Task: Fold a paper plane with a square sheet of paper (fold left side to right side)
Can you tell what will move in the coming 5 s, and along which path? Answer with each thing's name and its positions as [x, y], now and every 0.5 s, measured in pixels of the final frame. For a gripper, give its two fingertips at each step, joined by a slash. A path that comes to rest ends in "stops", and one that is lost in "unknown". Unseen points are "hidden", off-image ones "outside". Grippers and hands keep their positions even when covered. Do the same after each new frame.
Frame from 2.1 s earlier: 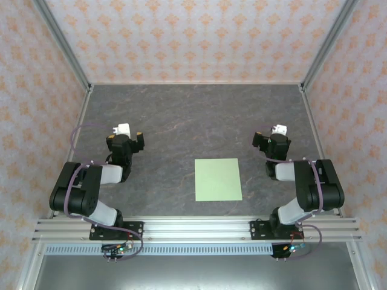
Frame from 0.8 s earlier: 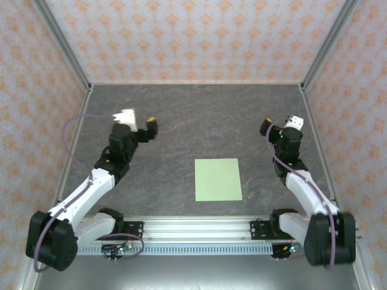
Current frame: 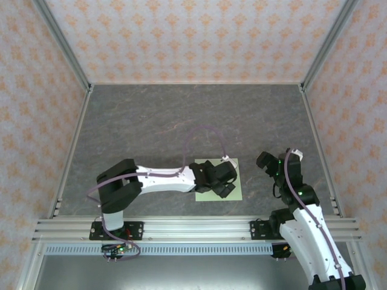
light green square paper: [218, 179] [218, 179] [218, 179] [207, 170] [197, 165] [197, 165] [197, 165] [197, 165] [196, 164] [198, 158] [204, 147]
robot's left gripper: [212, 169]/[228, 185] [207, 172]/[223, 186] [204, 172]/[222, 184] [195, 163]/[211, 175] [185, 157]/[201, 170] [179, 157]/[198, 164] [179, 167]/[196, 169] [180, 171]/[197, 172] [180, 171]/[197, 172] [170, 159]/[187, 157] [171, 143]/[184, 143]
robot's right gripper: [264, 156]/[283, 168] [264, 160]/[283, 172] [264, 161]/[283, 173] [264, 161]/[283, 173] [260, 161]/[278, 173] [226, 146]/[246, 151] [205, 143]/[224, 146] [202, 148]/[221, 150] [196, 154]/[210, 155] [198, 156]/[202, 156] [202, 133]/[204, 133]

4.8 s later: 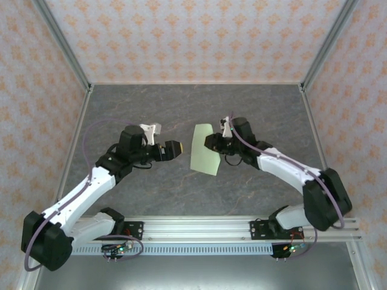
light green square paper: [205, 149] [202, 144] [199, 139] [200, 143] [200, 155] [200, 160] [202, 160] [208, 159] stops
robot's left gripper: [167, 149]/[182, 147] [174, 134]/[184, 138] [179, 128]/[181, 130] [180, 134]/[180, 134] [180, 157]/[181, 157] [184, 153]/[184, 153] [186, 156]/[191, 155] [202, 151]/[211, 149] [204, 152]/[210, 151] [206, 153]/[209, 152] [195, 153]/[205, 151]
robot's right gripper: [204, 143]/[207, 144] [203, 128]/[204, 128] [202, 131]/[203, 130] [203, 134]/[209, 132] [220, 143]/[234, 144] [210, 152]/[213, 153] [210, 153]/[213, 154] [211, 152]/[214, 154] [212, 136]/[218, 140] [208, 142]/[210, 144] [213, 144]/[214, 144]

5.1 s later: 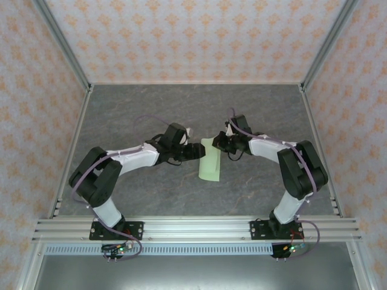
robot's left gripper: [194, 156]/[205, 153] [198, 158]/[209, 157] [199, 160]/[210, 159] stops
robot's right gripper: [213, 144]/[214, 145] [215, 147]/[216, 148] [218, 143]/[228, 146] [230, 151]/[242, 156] [231, 155]/[243, 160] [231, 155]/[243, 160] [231, 156]/[243, 160] [231, 156]/[243, 161] [228, 154]/[235, 158] [219, 160]/[220, 161] [218, 160]/[220, 161]

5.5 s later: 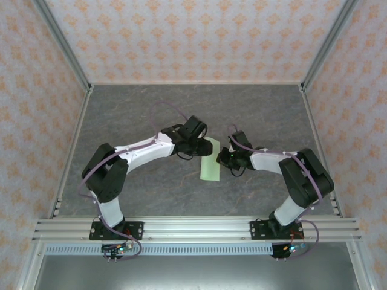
robot's left gripper: [202, 151]/[210, 151] [208, 160]/[212, 160] [203, 162]/[205, 161] [194, 157]/[196, 157] [206, 159]/[208, 159] [206, 159]/[208, 159] [206, 159]/[208, 159] [207, 161]/[208, 161] [204, 172]/[205, 172] [201, 181]/[202, 181] [203, 160]/[205, 160]
robot's right gripper: [218, 161]/[220, 161] [219, 161]/[220, 161] [218, 161]/[220, 161] [218, 161]/[220, 161] [218, 161]/[220, 161] [221, 154]/[222, 155] [212, 143]/[213, 144] [210, 148]/[211, 149] stops

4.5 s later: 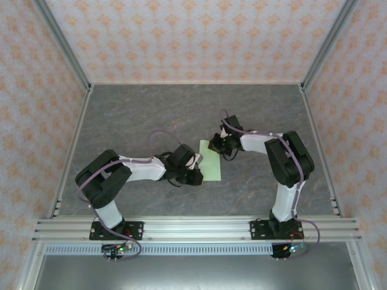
robot's left gripper: [201, 181]/[202, 182] [203, 160]/[205, 160] [209, 166]/[210, 166] [208, 168]/[210, 168] [208, 168]/[210, 168] [209, 167]/[211, 167] [209, 161]/[211, 161] [208, 160]/[210, 160] [208, 160]/[210, 160] [203, 155]/[205, 155] [203, 146]/[205, 146]
robot's right gripper: [210, 148]/[211, 149] [209, 148]/[211, 149] [209, 148]/[211, 149] [217, 136]/[219, 137] [219, 169]/[220, 169] [217, 171]/[219, 172] [219, 171]/[221, 172] [220, 166]/[223, 166] [216, 171]/[219, 172] stops

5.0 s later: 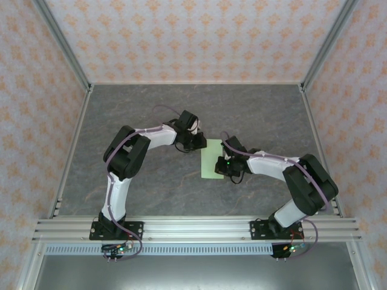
robot's left gripper: [203, 147]/[205, 146] [201, 138]/[203, 137] [193, 136]/[196, 135] [208, 156]/[210, 155] [209, 159]/[211, 159] [208, 165]/[211, 164] [207, 180]/[210, 180] [200, 177]/[203, 177] [204, 158]/[207, 158] [208, 153]/[211, 153] [208, 153]/[210, 153]
robot's right gripper: [218, 171]/[221, 172] [218, 171]/[221, 172] [220, 172]/[222, 172] [219, 154]/[221, 155] [209, 147]/[211, 149] [210, 149]/[212, 150] [210, 149]/[212, 150] [212, 150]/[214, 151] [224, 141]/[234, 145] [226, 161]/[238, 165] [222, 166]/[232, 171]

